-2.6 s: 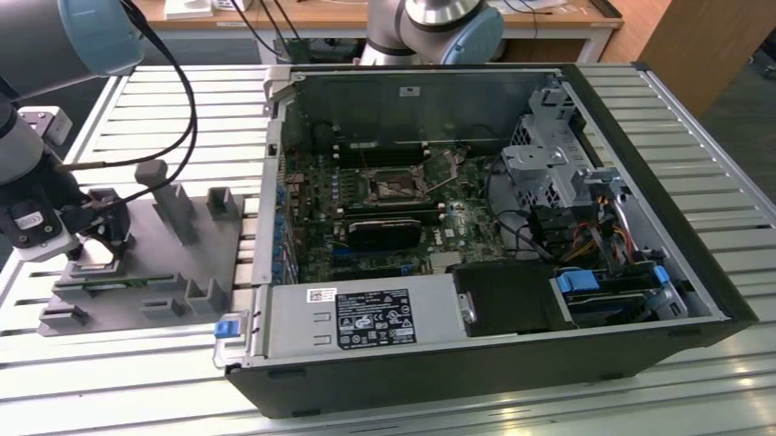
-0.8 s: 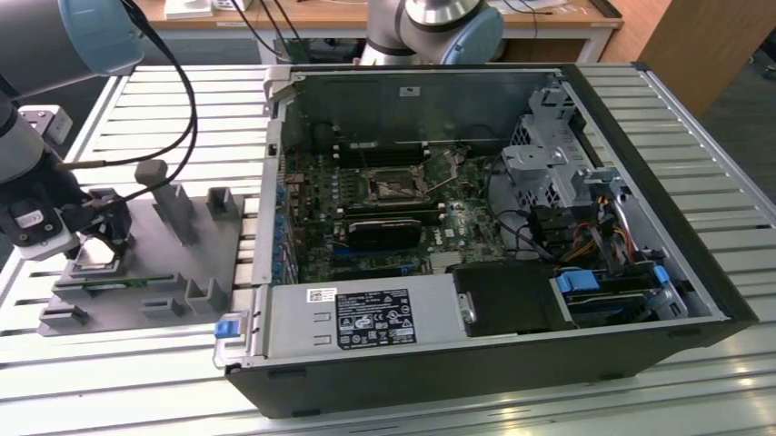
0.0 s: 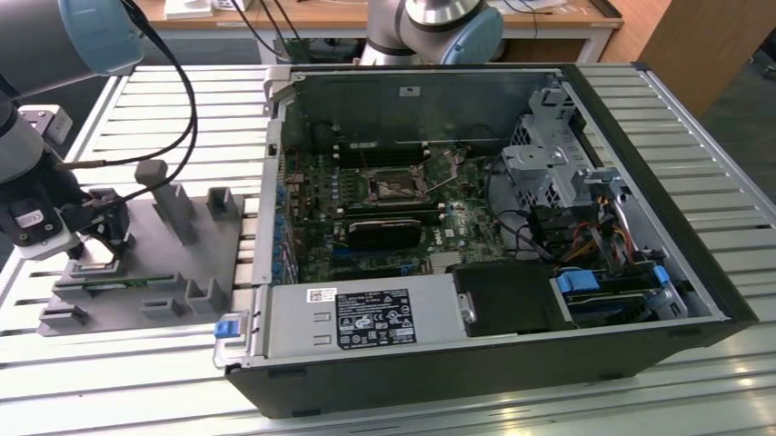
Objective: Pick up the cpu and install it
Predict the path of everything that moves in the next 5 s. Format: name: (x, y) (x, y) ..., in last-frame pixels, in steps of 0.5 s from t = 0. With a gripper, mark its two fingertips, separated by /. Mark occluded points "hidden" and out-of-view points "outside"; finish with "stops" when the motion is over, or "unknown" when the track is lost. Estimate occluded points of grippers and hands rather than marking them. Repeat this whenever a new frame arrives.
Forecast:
silver square CPU chip: (97, 253) (94, 251) (91, 248) (88, 246) (85, 243) (81, 240) (77, 238) (75, 236) (71, 232) (67, 228) (65, 226)
gripper: (126, 262)/(84, 265) (123, 262)/(88, 265) (122, 261)/(87, 264) (119, 258)/(84, 260) (114, 253)/(78, 255) (110, 248)/(73, 251) (108, 246)/(71, 248) (106, 244)/(69, 247) (103, 241)/(65, 243) (101, 238)/(62, 240) (98, 235)/(59, 237)

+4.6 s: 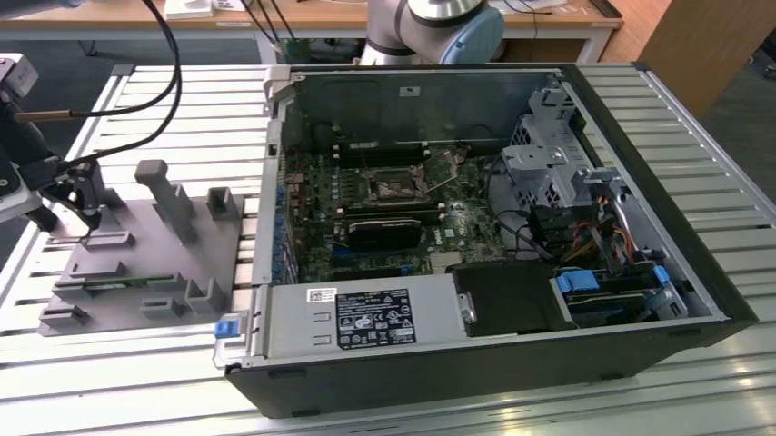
silver square CPU chip: (67, 228) (64, 225) (63, 223) (61, 222) (60, 220) (58, 218) (58, 218) (56, 216) (55, 214) (52, 212) (49, 208)
gripper: (100, 238)/(62, 240) (97, 235)/(59, 237) (96, 233)/(57, 235) (94, 232)/(55, 234) (93, 230)/(53, 232) (91, 228)/(51, 230) (90, 227)/(51, 229) (89, 226)/(49, 228) (87, 224)/(47, 226) (85, 222)/(45, 224) (83, 219)/(42, 222)

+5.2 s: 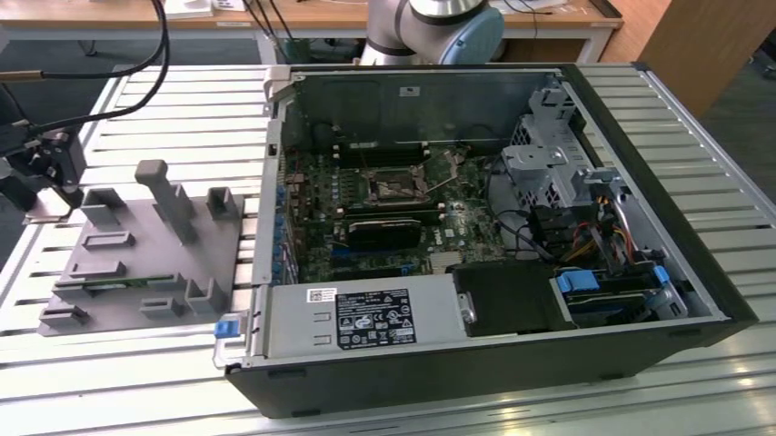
silver square CPU chip: (47, 207) (43, 203) (40, 200) (37, 197) (34, 194) (31, 191) (28, 188) (25, 185) (21, 181) (16, 176) (9, 168)
gripper: (82, 218)/(41, 220) (79, 215)/(38, 217) (76, 211)/(34, 214) (73, 208)/(30, 211) (70, 206)/(27, 208) (68, 203)/(25, 205) (66, 201)/(22, 203) (64, 199)/(20, 201) (61, 195)/(16, 198) (55, 190)/(10, 192) (47, 181)/(1, 183)

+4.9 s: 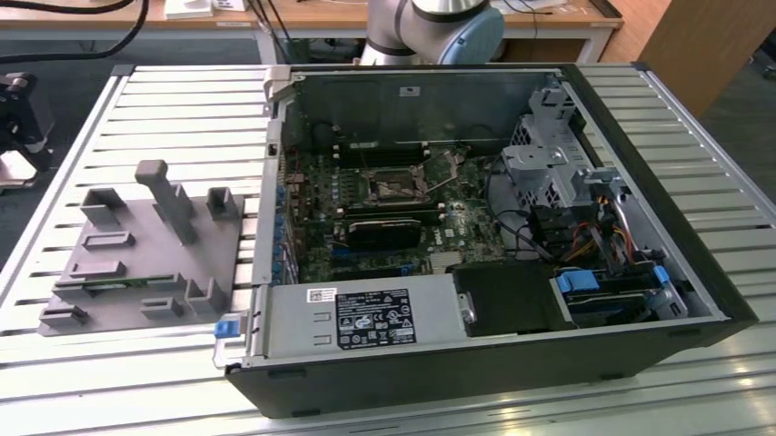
silver square CPU chip: (11, 171) (3, 158) (0, 148) hidden hidden hidden hidden (6, 115) (23, 114) (39, 114) (54, 114)
gripper: (49, 183)/(3, 185) (38, 171)/outside (24, 155)/outside (10, 140)/outside (9, 135)/outside (19, 135)/outside (33, 134)/outside (49, 133)/outside (66, 132)/(14, 134) (81, 132)/(30, 133) (94, 131)/(44, 133)

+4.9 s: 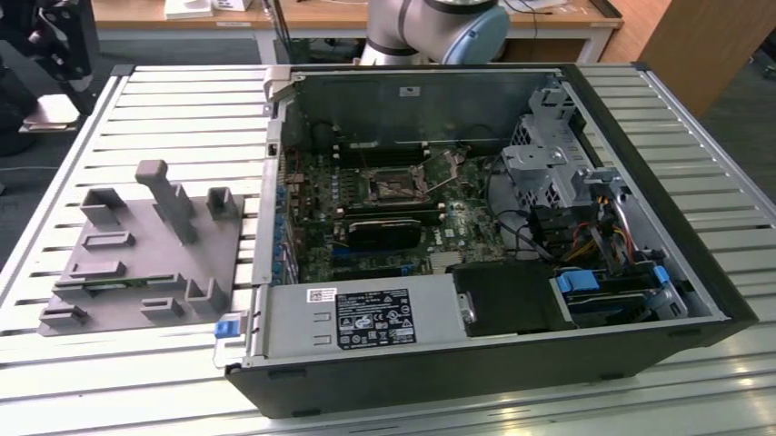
silver square CPU chip: (51, 114) (65, 113) (79, 112) (93, 112) (106, 111) (119, 110) (134, 109) (147, 108) (158, 106) (168, 105) (177, 103)
gripper: (92, 131)/(41, 133) (105, 131)/(54, 132) (118, 130)/(68, 132) (130, 130)/(80, 131) (141, 129)/(92, 130) (154, 128)/(105, 130) (167, 127)/(118, 128) (182, 125)/(134, 126) (191, 123)/(144, 124) (201, 121)/(154, 122) (209, 120)/(162, 121)

